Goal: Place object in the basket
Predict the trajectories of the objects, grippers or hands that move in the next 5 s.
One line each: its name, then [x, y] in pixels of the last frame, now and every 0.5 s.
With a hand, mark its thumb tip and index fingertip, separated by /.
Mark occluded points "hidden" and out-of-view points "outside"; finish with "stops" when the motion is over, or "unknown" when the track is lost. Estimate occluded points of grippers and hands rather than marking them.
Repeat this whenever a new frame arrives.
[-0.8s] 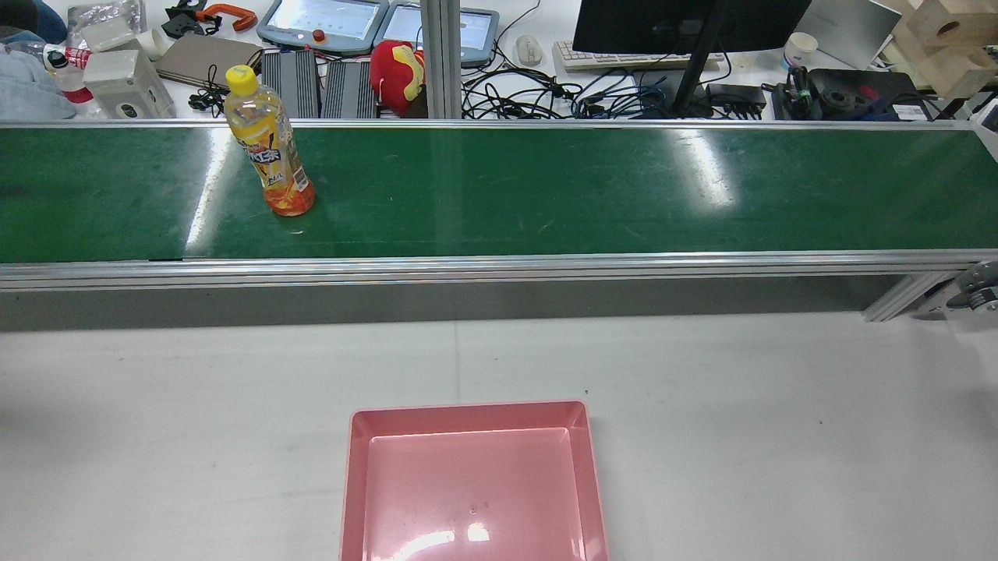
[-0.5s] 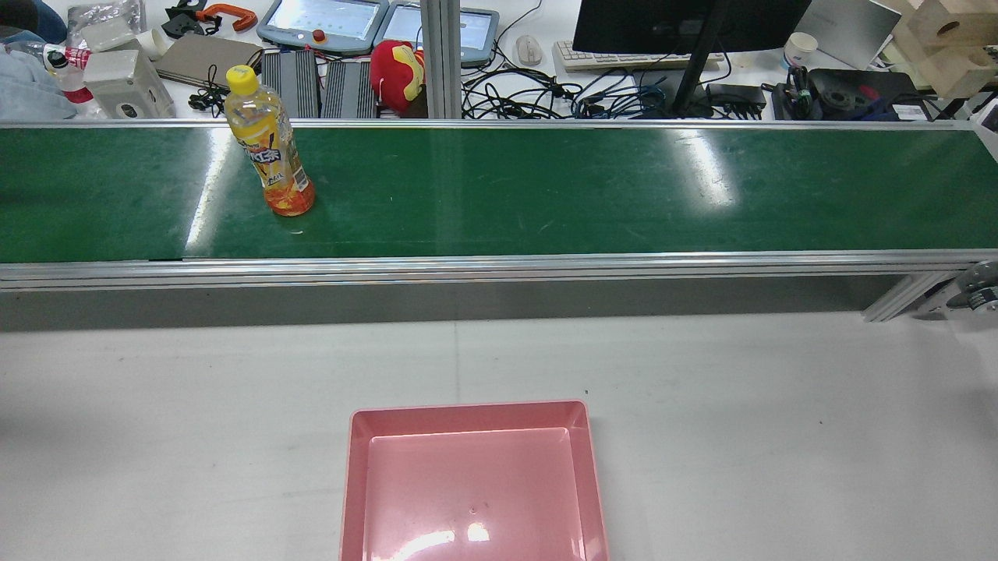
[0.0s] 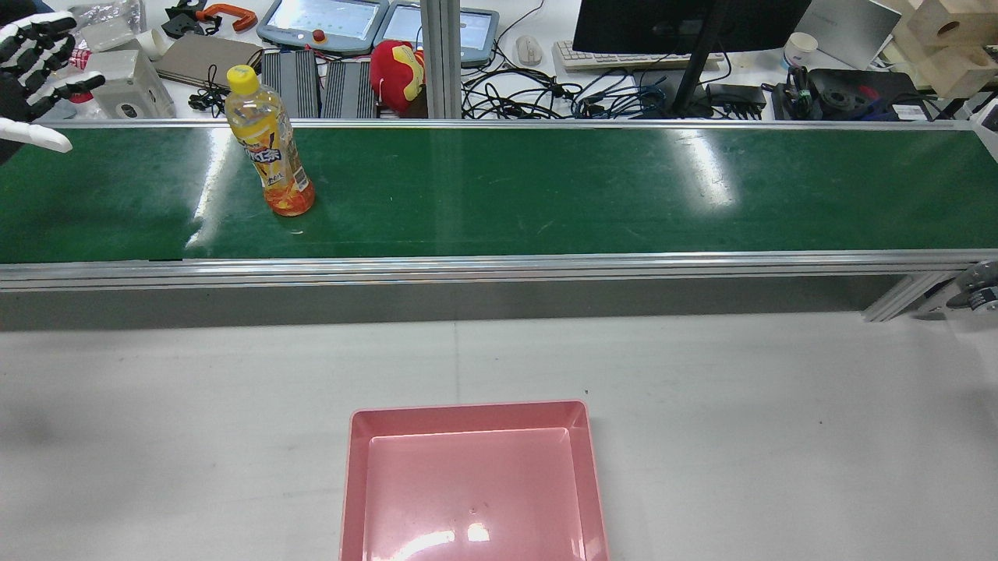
orange drink bottle with yellow cap: [270, 146] [270, 146] [270, 146] [269, 146] [268, 146] [293, 145] [289, 150] [304, 173] [371, 255] [441, 368] [477, 485]
five-fingered robot hand: [70, 148]/[73, 20] [132, 165]/[145, 44] [195, 182]/[217, 68] [242, 180]/[261, 74] [283, 171]/[294, 72] [328, 174]/[324, 88] [328, 172]/[320, 126] [345, 192]/[338, 172] [413, 283]/[412, 255] [475, 402]/[483, 361] [513, 538]/[533, 452]

